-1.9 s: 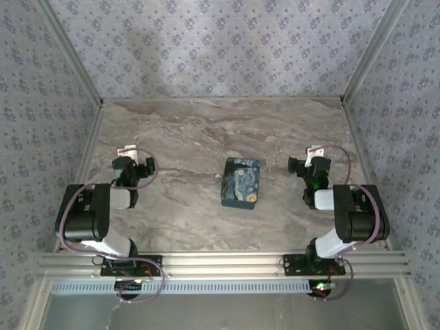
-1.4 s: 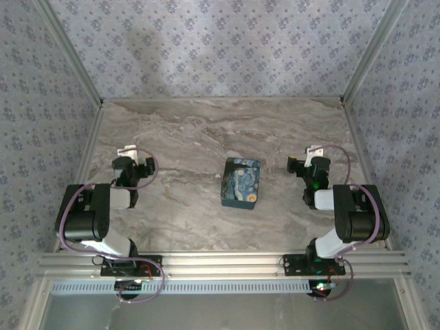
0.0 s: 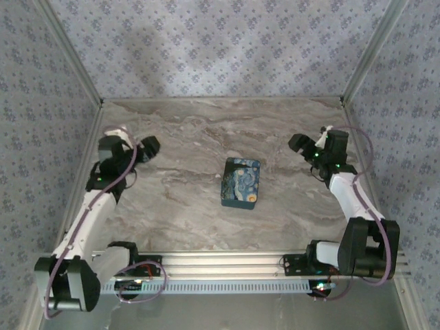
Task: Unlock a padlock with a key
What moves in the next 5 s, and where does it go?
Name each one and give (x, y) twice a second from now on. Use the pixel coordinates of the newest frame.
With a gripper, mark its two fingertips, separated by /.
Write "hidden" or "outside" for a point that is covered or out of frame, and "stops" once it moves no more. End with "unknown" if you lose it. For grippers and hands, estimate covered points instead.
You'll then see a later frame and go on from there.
blue Starry Night tin box: (241, 183) (237, 183) (233, 183) (229, 183) (229, 183) (228, 184) (222, 181) (222, 176) (225, 171) stops
robot's left gripper: (140, 147)/(156, 139) (185, 179)/(200, 175) (184, 173)/(202, 167) (195, 156)/(214, 150) (211, 154)/(226, 149) (207, 169)/(221, 164) (198, 175)/(212, 170) (199, 179)/(214, 173) (205, 177)/(219, 171) (204, 175)/(220, 168) (192, 174)/(208, 167)
robot's right gripper: (292, 138)/(307, 149) (249, 159)/(263, 166) (223, 152)/(238, 157) (246, 173)/(264, 178) (244, 196)/(261, 202) (236, 189)/(250, 196) (233, 176)/(246, 183) (233, 160)/(243, 166) (235, 151)/(245, 156) (234, 151)/(247, 158) (239, 148)/(253, 155)

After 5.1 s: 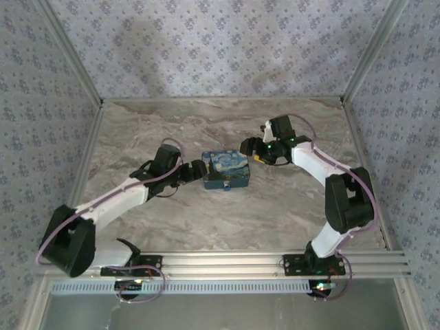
robot's left gripper: (188, 175)/(204, 168) (159, 195)/(172, 188) (156, 194)/(166, 189) (162, 193)/(169, 190) (167, 188)/(167, 188) (178, 168)/(178, 168) (209, 155)/(209, 155) (229, 152)/(229, 152) (231, 151)/(231, 151) (233, 155)/(233, 155) (233, 155)/(233, 155)
robot's right gripper: (241, 149)/(255, 155) (234, 162)/(246, 160) (232, 175)/(243, 172) (233, 175)/(245, 172) (236, 176)/(248, 174) (237, 169)/(250, 167) (242, 151)/(249, 152) (235, 149)/(238, 151) (237, 145)/(240, 147) (231, 142)/(235, 144) (230, 145)/(231, 145)

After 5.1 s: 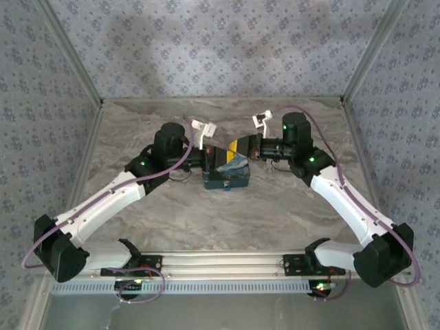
robot's left gripper: (232, 155)/(232, 155) (223, 155)/(230, 157) (223, 154)/(227, 156) (230, 159)/(233, 160) (232, 161)/(232, 161) (233, 161)/(233, 161) (226, 156)/(228, 158) (228, 155)/(229, 157) (229, 155)/(231, 156) (231, 157)/(233, 158) (233, 157)/(233, 157)

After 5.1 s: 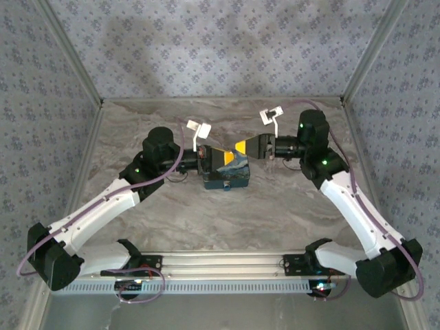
robot's left gripper: (233, 156)/(233, 156) (233, 153)/(233, 153) (231, 150)/(231, 150) (230, 150)/(231, 151) (227, 154)/(230, 156) (232, 156)/(235, 159) (234, 156)/(237, 158) (238, 156)/(239, 157) (238, 158)/(238, 158) (238, 150)/(241, 153) (242, 152)/(243, 153)
robot's right gripper: (235, 145)/(236, 144) (234, 151)/(235, 149) (233, 148)/(233, 148) (231, 151)/(231, 151) (234, 150)/(234, 150) (236, 147)/(236, 147) (237, 146)/(237, 146) (240, 144)/(240, 144) stops

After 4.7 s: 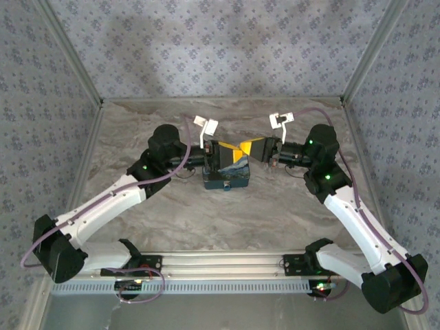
small silver key: (239, 148) (239, 149) (239, 151) (238, 155) (238, 157) (238, 156) (237, 156) (237, 156) (238, 156) (238, 168) (237, 176)
robot's left gripper: (240, 151)/(242, 153) (242, 153)/(242, 154) (240, 155)/(240, 155) (238, 160)/(238, 160) (239, 163)/(239, 163) (237, 162)/(239, 164) (234, 162)/(236, 164) (236, 162)/(238, 163) (238, 163)/(238, 163) (237, 168)/(237, 168) (233, 182)/(233, 182)
robot's right gripper: (241, 143)/(241, 143) (242, 143)/(242, 143) (243, 144)/(243, 144) (244, 148)/(245, 146) (238, 157)/(238, 156) (238, 157)/(238, 156) (240, 153)/(240, 152) (240, 151)/(240, 151) (242, 151)/(242, 150) (249, 154)/(256, 151) (244, 168)/(246, 166)

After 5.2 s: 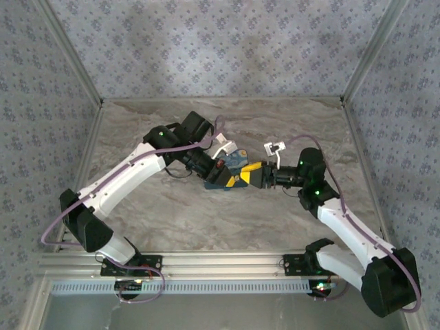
small silver key: (236, 178) (236, 179) (235, 179) hidden (232, 148) (232, 146) (234, 146) (237, 148) (240, 151) stops
robot's left gripper: (232, 184)/(232, 184) (233, 185)/(233, 185) (233, 187)/(233, 187) (209, 162)/(218, 164) (219, 149)/(226, 149) (225, 143)/(228, 144) (231, 142)/(232, 143) (233, 142)/(233, 142) (236, 150)/(236, 150) stops
robot's right gripper: (241, 173)/(242, 169) (237, 178)/(238, 173) (237, 176)/(237, 176) (243, 155)/(243, 155) (239, 144)/(239, 143) (237, 142)/(237, 142) (238, 143)/(238, 142) (240, 145)/(243, 142) (242, 153)/(245, 148) (240, 156)/(241, 152) (239, 157)/(240, 155)

